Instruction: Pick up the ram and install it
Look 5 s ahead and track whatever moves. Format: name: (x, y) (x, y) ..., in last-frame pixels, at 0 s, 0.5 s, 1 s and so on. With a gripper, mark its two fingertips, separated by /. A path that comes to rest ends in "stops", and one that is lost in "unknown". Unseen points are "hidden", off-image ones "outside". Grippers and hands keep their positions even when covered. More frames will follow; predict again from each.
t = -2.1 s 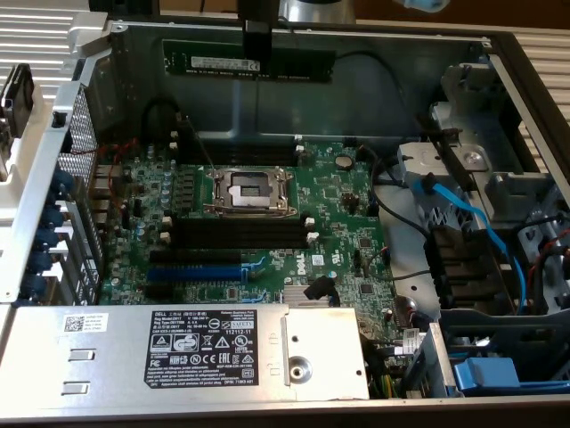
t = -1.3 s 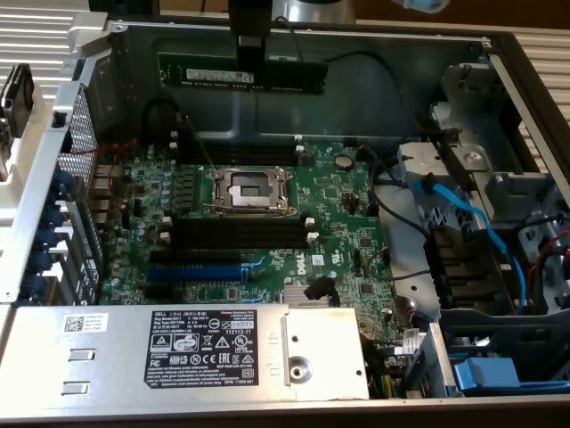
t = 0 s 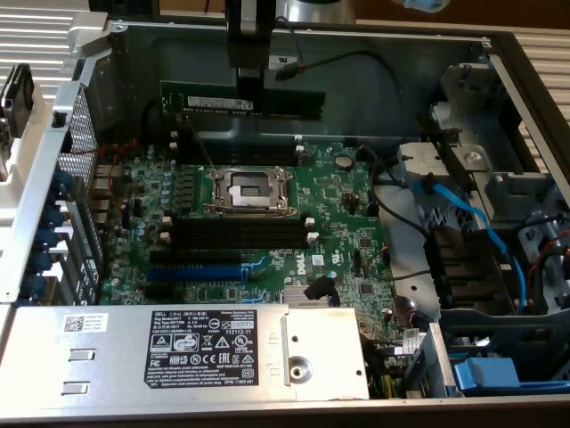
green RAM stick: (242, 101) (242, 109) (242, 118) (242, 126) (243, 134) (244, 144) (244, 157) (245, 166) (247, 173) (248, 183) (248, 193)
gripper: (249, 93)/(249, 95) (249, 112)/(249, 114) (249, 120)/(249, 122) (248, 120)/(248, 121) (249, 126)/(249, 127) (250, 135)/(250, 137) (250, 150)/(250, 151) (250, 159)/(250, 161) (253, 167)/(253, 168) (253, 177)/(253, 179) (253, 185)/(253, 187)

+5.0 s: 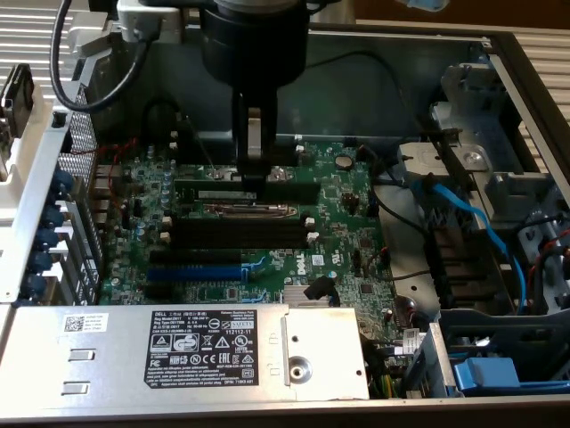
green RAM stick: (248, 193) (246, 199) (245, 204) (244, 209) (243, 213) (242, 218) (241, 221) stops
gripper: (253, 185)/(253, 187) (251, 192)/(251, 194) (250, 198)/(250, 200) (249, 205)/(249, 207) (248, 211)/(248, 212) (247, 212)/(247, 214) (247, 215)/(247, 216) stops

